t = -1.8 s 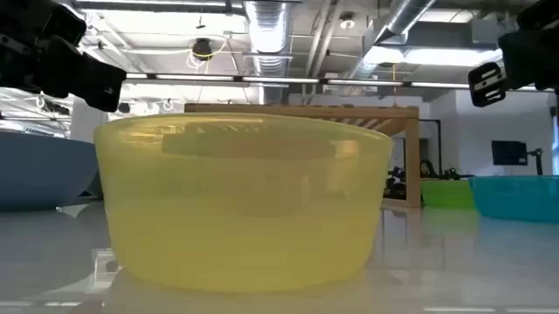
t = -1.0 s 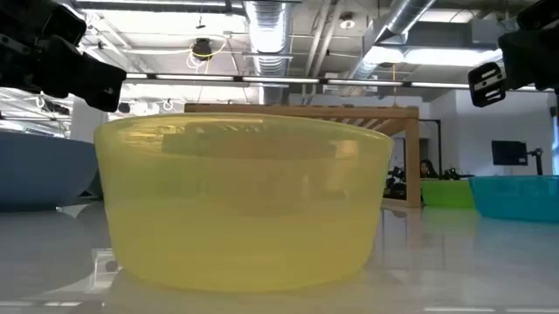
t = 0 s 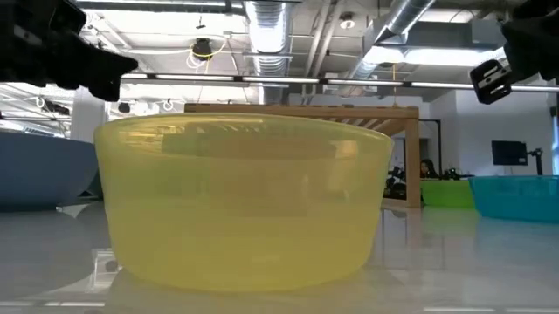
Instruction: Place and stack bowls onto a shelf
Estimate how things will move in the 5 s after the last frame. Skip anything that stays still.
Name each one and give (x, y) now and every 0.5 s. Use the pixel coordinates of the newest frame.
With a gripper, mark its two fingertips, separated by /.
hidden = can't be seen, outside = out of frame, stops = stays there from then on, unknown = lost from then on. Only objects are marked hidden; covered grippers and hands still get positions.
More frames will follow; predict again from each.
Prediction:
green plastic bowl: (454, 194) (454, 194) (454, 194) (454, 194) (454, 194) (454, 194) (454, 194) (452, 186) (439, 150) (426, 113) (391, 90)
robot's left gripper: (134, 64)/(134, 64) (124, 57)/(124, 57) (152, 90)/(152, 90) (156, 103)/(156, 97) (156, 105)/(158, 104) (160, 100)/(161, 97) (160, 102)/(161, 99) (160, 102)/(161, 99) (159, 102)/(161, 99) (158, 111)/(159, 107) (158, 108)/(159, 105)
robot's right gripper: (509, 25)/(506, 27) (437, 73)/(436, 74) (446, 109)/(456, 114) (463, 153)/(479, 153) (470, 163)/(485, 162) (469, 176)/(484, 176) (470, 183)/(481, 182) (479, 196)/(487, 195) (473, 178)/(473, 178) (442, 102)/(443, 102) (391, 84)/(392, 84)

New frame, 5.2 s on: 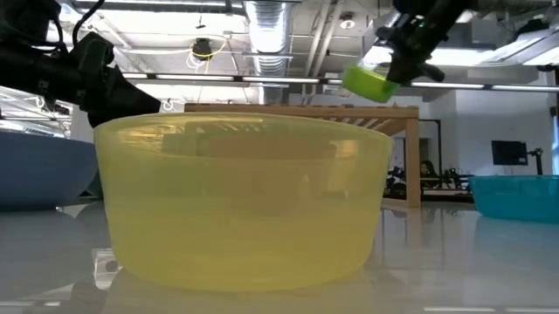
green plastic bowl: (370, 85) (363, 93) (358, 97) stops
yellow plastic bowl: (242, 200) (242, 200) (242, 200) (242, 200) (242, 200) (242, 200) (242, 200) (242, 200) (206, 198) (350, 55) (360, 38)
robot's left gripper: (158, 108)/(159, 104) (158, 108)/(159, 105) (159, 107)/(159, 104) (182, 59)/(180, 54) (265, 48)/(264, 44) (318, 31)/(314, 19) (282, 100)/(262, 89) (290, 168)/(272, 169) (283, 167)/(282, 167) (381, 14)/(381, 14) (340, 22)/(340, 22)
robot's right gripper: (382, 92)/(382, 92) (372, 100)/(374, 101) (364, 83)/(373, 89) (394, 33)/(402, 43) (438, 60)/(443, 70) outside/(555, 88) (544, 77)/(540, 93) (539, 77)/(535, 92) (534, 77)/(531, 93) (542, 79)/(535, 93) (508, 67)/(503, 82)

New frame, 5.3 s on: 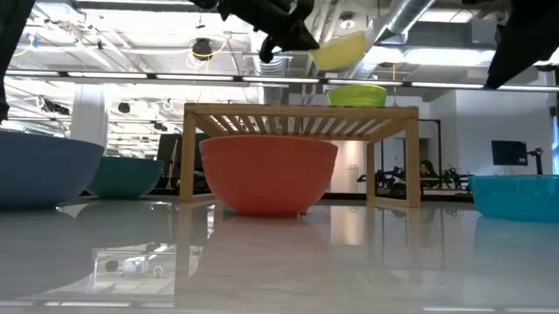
yellow plastic bowl: (339, 51) (356, 66) (352, 83) (349, 92) stops
pink plastic bowl: hidden hidden hidden hidden hidden hidden hidden hidden hidden (447, 122) (394, 104)
robot's left gripper: (319, 46)/(319, 46) (337, 62)/(337, 62) (332, 72)/(332, 72) (321, 80)/(332, 73) (317, 86)/(327, 80) (334, 64)/(341, 56) (385, 46)/(394, 31) (372, 64)/(382, 54) (390, 67)/(404, 54) (393, 62)/(407, 49) (365, 78)/(375, 77)
robot's right gripper: (492, 74)/(490, 87) (473, 86)/(474, 96) (474, 88)/(475, 97) (482, 86)/(484, 95) (474, 81)/(477, 90) (492, 100)/(495, 105) outside outside outside (440, 97)/(440, 97) (417, 86)/(418, 86)

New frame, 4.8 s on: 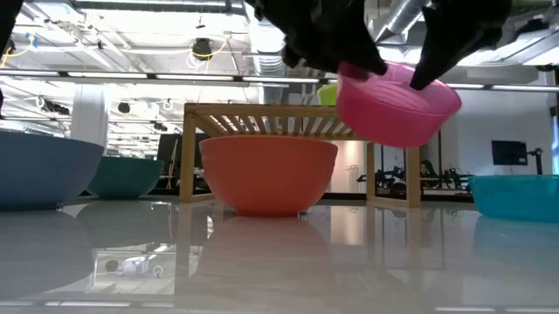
pink plastic bowl: (397, 105) (389, 99) (381, 73) (363, 45) (345, 60) (345, 81) (344, 86) stops
robot's left gripper: (367, 78)/(381, 75) (366, 82)/(367, 82) (374, 60)/(374, 60) (349, 14)/(349, 14) (330, 65)/(330, 65) (334, 87)/(334, 87) (329, 84)/(337, 77) (313, 49)/(320, 41) (349, 23)/(355, 13) (331, 36)/(338, 27) (328, 46)/(334, 36)
robot's right gripper: (415, 85)/(416, 85) (417, 85)/(419, 85) (418, 11)/(424, 17) outside (470, 58)/(466, 71) (467, 54)/(463, 71) (466, 70)/(464, 79) (488, 132)/(492, 127) (502, 144)/(507, 142) (518, 150)/(530, 142) (517, 158)/(529, 152)

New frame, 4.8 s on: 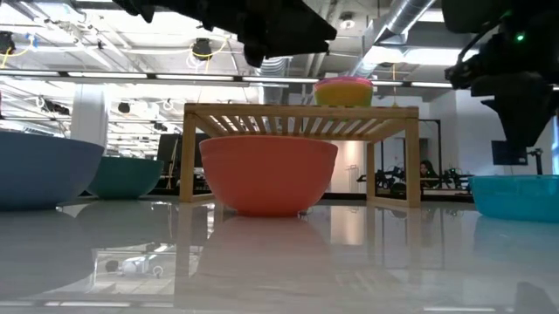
turquoise plastic bowl: (524, 198) (521, 198) (518, 198) (436, 94) (369, 43) (345, 69) (345, 84) stops
red bowl: (268, 174) (268, 174) (268, 174) (268, 174) (268, 174) (268, 174) (268, 174) (267, 174) (266, 174) (247, 172) (245, 110)
robot's left gripper: (328, 43)/(335, 34) (327, 47)/(333, 38) (325, 51)/(331, 44) (295, 43)/(300, 37) (288, 62)/(293, 58) (273, 93)/(276, 90) (268, 100)/(271, 98) (230, 150)/(231, 149) (235, 153)/(239, 150) (242, 174)/(243, 173) (245, 115)/(245, 115)
robot's right gripper: (520, 152)/(532, 144) (557, 193)/outside (546, 197)/(549, 196) (473, 111)/(474, 112) (371, 36)/(371, 36) (354, 80)/(355, 80) (357, 76)/(365, 81) (384, 44)/(396, 54) (390, 41)/(401, 54) (394, 36)/(404, 48) (396, 59)/(405, 70)

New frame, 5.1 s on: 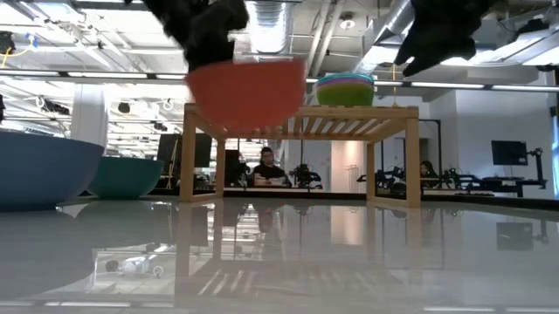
red bowl: (246, 94) (260, 68) (255, 88) stops
slate blue bowl: (30, 170) (30, 170) (30, 170) (30, 170) (30, 170) (30, 170) (30, 170) (30, 170) (31, 169) (46, 152) (80, 112)
robot's left gripper: (249, 96)/(249, 96) (250, 58)/(250, 58) (242, 100)/(242, 100) (238, 105)/(240, 104) (229, 81)/(238, 76) (191, 57)/(195, 51) (136, 64)/(136, 57) (118, 76)/(119, 73) (114, 86)/(115, 85) stops
robot's right gripper: (395, 63)/(404, 74) (379, 57)/(387, 73) (375, 87)/(384, 100) (375, 87)/(383, 100) (375, 88)/(383, 101) (346, 81)/(353, 98) (207, 65)/(226, 88) (141, 117)/(164, 136) (93, 146)/(120, 167) (96, 173)/(120, 188) (122, 175)/(122, 175)

